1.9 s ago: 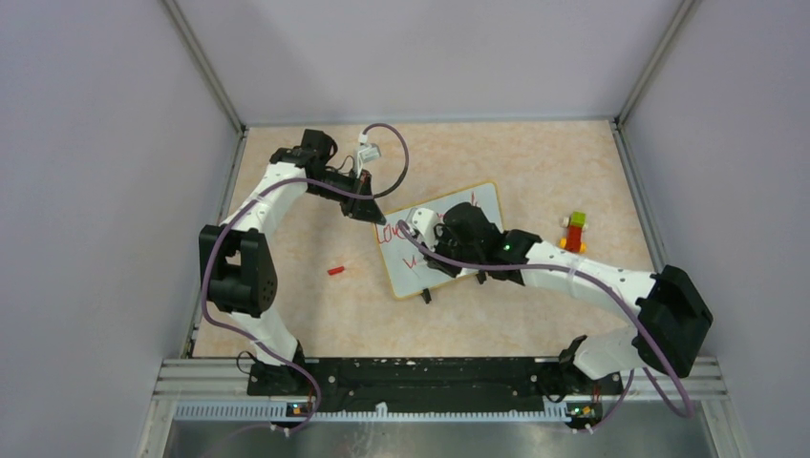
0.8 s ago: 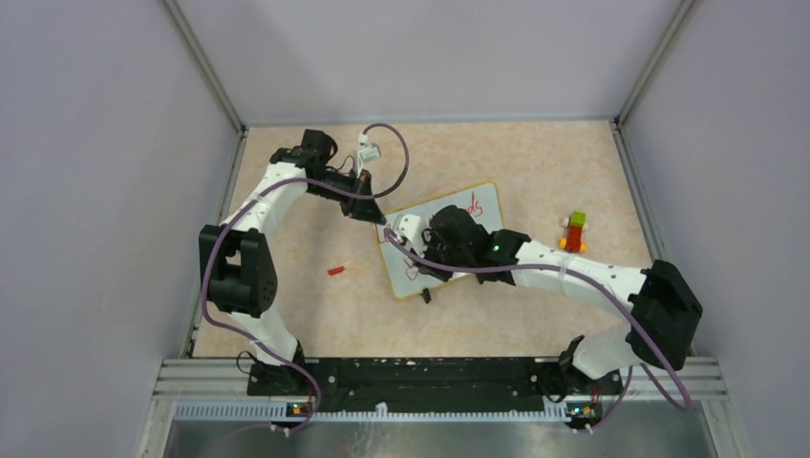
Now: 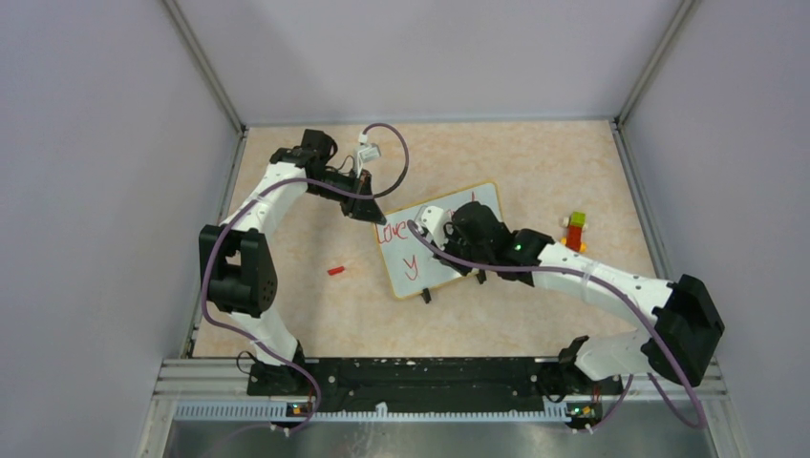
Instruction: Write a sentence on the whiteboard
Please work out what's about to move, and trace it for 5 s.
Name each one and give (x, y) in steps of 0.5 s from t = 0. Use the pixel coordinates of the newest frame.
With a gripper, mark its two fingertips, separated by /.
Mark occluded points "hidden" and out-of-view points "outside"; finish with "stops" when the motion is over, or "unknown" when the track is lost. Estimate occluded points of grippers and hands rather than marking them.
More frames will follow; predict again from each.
robot's right gripper: (442, 258)/(443, 256) (439, 260)/(441, 257) (437, 264)/(438, 262) (445, 265)/(446, 263) (446, 257)/(447, 255) (441, 257)/(442, 255) (446, 254)/(447, 252) (449, 252)/(450, 250) (451, 253)/(452, 251) (455, 260)/(456, 258) (460, 249)/(461, 247)

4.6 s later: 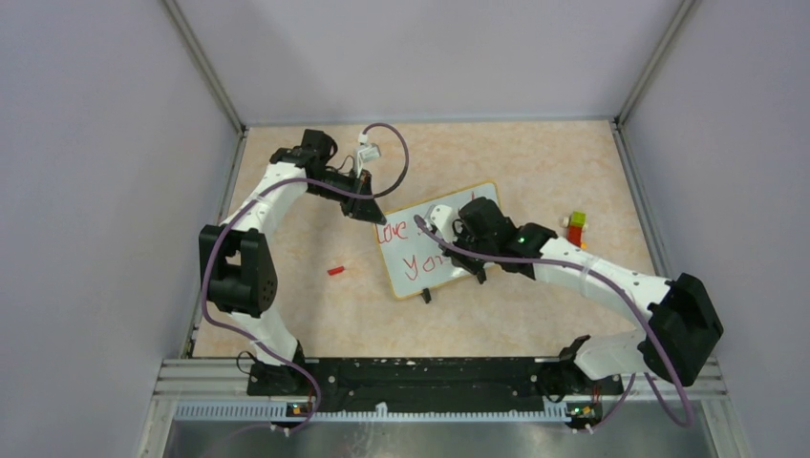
robot's right gripper: (456, 259)/(457, 257) (460, 247)/(461, 245) (461, 253)/(462, 250) (466, 257)/(467, 254) (478, 245)/(480, 243) (482, 239)/(484, 237) (473, 245)/(475, 243) (475, 245)/(476, 243) (478, 253)/(479, 251) (477, 252)/(479, 250) (479, 240)/(480, 238)

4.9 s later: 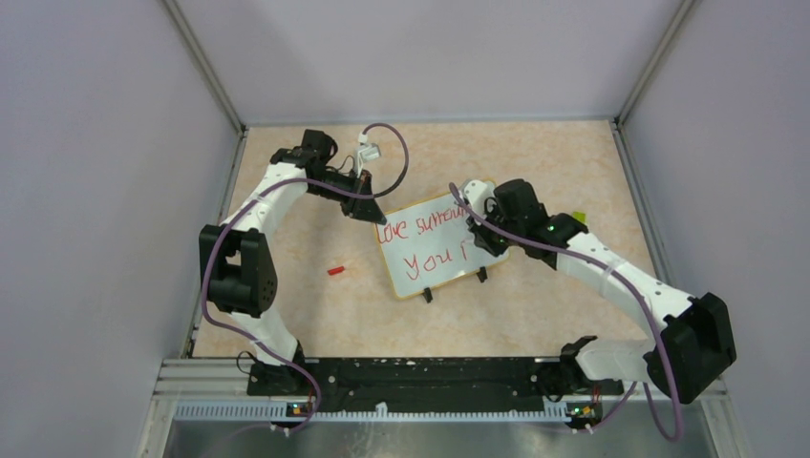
white marker pen: (480, 242) (481, 243) (482, 245) (483, 247) (486, 244) (488, 241) (488, 242) (487, 246) (488, 249) (492, 244) (497, 239)
robot's right gripper: (478, 240)/(480, 238) (483, 255)/(485, 253) (485, 244)/(486, 242) (484, 245)/(485, 243) (485, 250)/(487, 248) (492, 243)/(494, 241) (485, 241)/(486, 239) (484, 244)/(485, 242) (485, 247)/(487, 245) (497, 237)/(499, 235) (495, 239)/(497, 237)

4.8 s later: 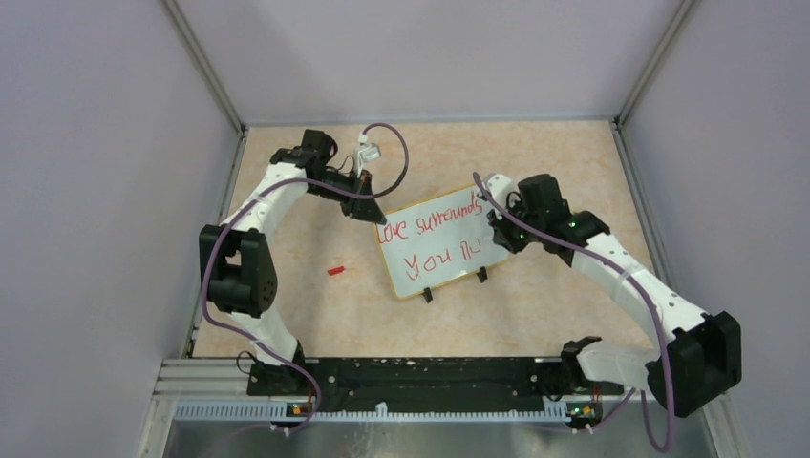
white marker pen: (497, 239) (497, 241) (500, 253) (499, 234) (501, 253) (501, 238) (506, 242) (505, 249) (499, 230) (488, 215) (478, 212)
robot's left gripper: (386, 221)/(386, 221) (386, 221)/(386, 221) (386, 221)/(386, 221) (386, 221)/(386, 221) (386, 221)/(386, 221) (386, 221)/(386, 221) (386, 221)/(386, 221) (386, 221)/(386, 221) (384, 219)/(388, 223) (328, 171)/(342, 183) (302, 240)/(314, 251)
robot's right gripper: (496, 238)/(498, 236) (494, 239)/(495, 237) (499, 253)/(500, 251) (496, 233)/(498, 231) (502, 253)/(504, 251) (500, 232)/(502, 231) (506, 241)/(508, 239) (506, 248)/(508, 246) (499, 233)/(501, 232) (486, 209)/(487, 207) (475, 211)/(476, 209)

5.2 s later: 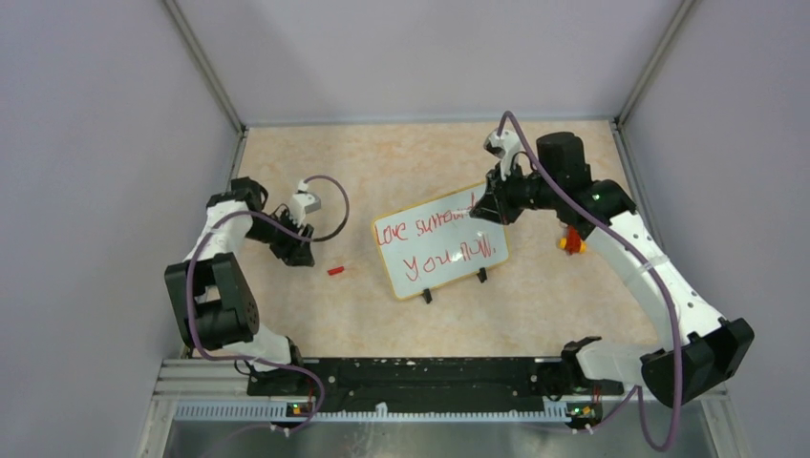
white marker pen: (473, 213) (473, 211) (472, 210) (463, 212) (448, 223) (440, 234) (438, 238) (437, 240) (435, 242) stops
red marker cap: (335, 271) (335, 271) (335, 272) (350, 255) (386, 231) (406, 241) (405, 242) (404, 245) (404, 248) stops
robot's left gripper: (305, 253)/(314, 263) (322, 262)/(326, 275) (336, 271)/(337, 276) (342, 248)/(342, 248) (395, 235)/(395, 235) (403, 241)/(403, 241) (404, 242)/(404, 242) (402, 246)/(402, 246) stops
robot's right gripper: (472, 210)/(474, 209) (472, 210)/(473, 209) (472, 210)/(473, 209) (464, 205)/(466, 204) (447, 219)/(448, 218) (441, 233)/(441, 231) (440, 235)/(440, 234) stops

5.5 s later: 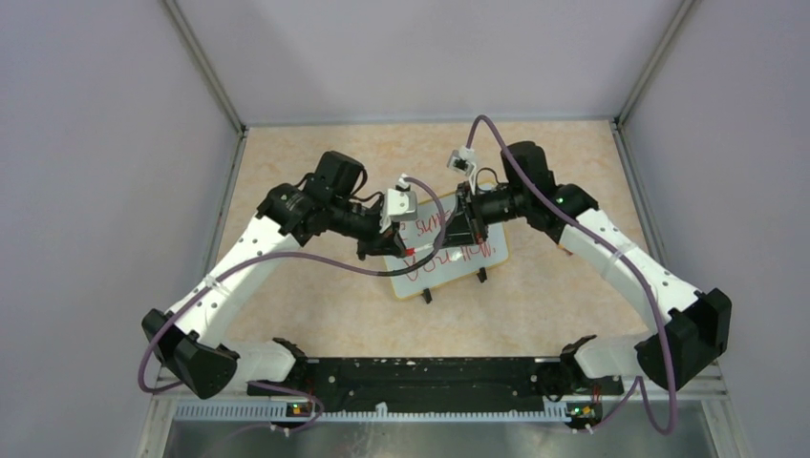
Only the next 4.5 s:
white marker pen: (432, 247) (428, 244) (427, 242) (429, 241) (431, 242) (391, 222) (317, 186) (300, 250) (298, 279) (305, 289)
red marker cap: (406, 253) (406, 249) (407, 247) (409, 246) (412, 248) (373, 233) (303, 205) (285, 268) (284, 299) (292, 309)
robot's left gripper: (406, 253)/(406, 253) (415, 248)/(415, 248) (409, 220)/(411, 242) (410, 241)/(411, 251) (417, 253)/(417, 253) (414, 238)/(414, 238) (308, 197)/(308, 197) (286, 274)/(286, 274) (281, 301)/(286, 303) (259, 258)/(285, 271)
robot's right gripper: (434, 244)/(434, 242) (430, 240)/(431, 239) (429, 235)/(430, 234) (428, 237)/(428, 236) (429, 241)/(430, 240) (433, 230)/(435, 222) (492, 175)/(504, 168) (518, 212)/(537, 204) (522, 228)/(544, 218) (528, 224)/(551, 213)

